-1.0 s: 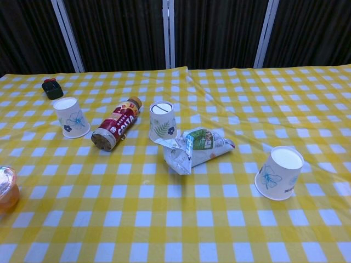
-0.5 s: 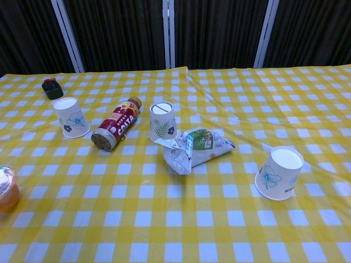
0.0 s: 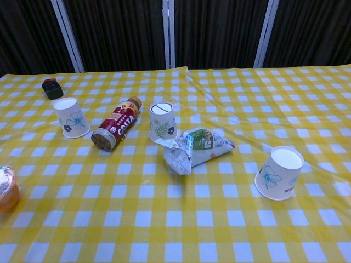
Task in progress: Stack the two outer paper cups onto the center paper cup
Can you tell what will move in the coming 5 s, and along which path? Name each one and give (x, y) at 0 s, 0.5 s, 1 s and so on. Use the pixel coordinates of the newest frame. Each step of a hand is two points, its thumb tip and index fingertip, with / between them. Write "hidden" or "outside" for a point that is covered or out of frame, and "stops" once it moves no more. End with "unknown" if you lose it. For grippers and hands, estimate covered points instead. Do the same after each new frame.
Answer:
white paper cup with blue flower print: (72, 118) (72, 118) (72, 118) (72, 117) (86, 105) (120, 79) (144, 87) (156, 94) (163, 116) stops
left robot hand: outside (23, 102)/(46, 66) (45, 109)/(64, 82) (58, 111)/(73, 93) (76, 102)/(90, 84) (107, 76)/(122, 54) (133, 83)/(148, 62) (145, 90)/(161, 69) (138, 107)/(163, 56) (47, 104)/(67, 35) outside

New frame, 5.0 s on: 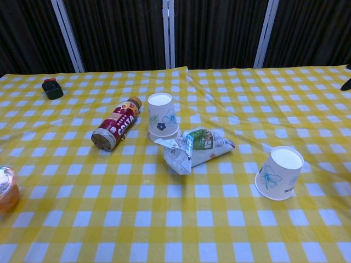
white paper cup with blue flower print: (279, 174) (279, 174) (279, 174) (279, 174) (274, 156) (248, 116) (209, 88) (184, 84) (172, 87) (165, 84) (162, 104)
right robot hand: (350, 131)/(342, 89) (305, 170)/(274, 129) (295, 172)/(268, 135) (292, 175)/(270, 148) (286, 158)/(267, 133) (258, 116)/(243, 92) (217, 89)/(206, 63) (191, 84)/(180, 59) (175, 87)/(167, 63) (167, 85)/(156, 62) (192, 90)/(176, 50)

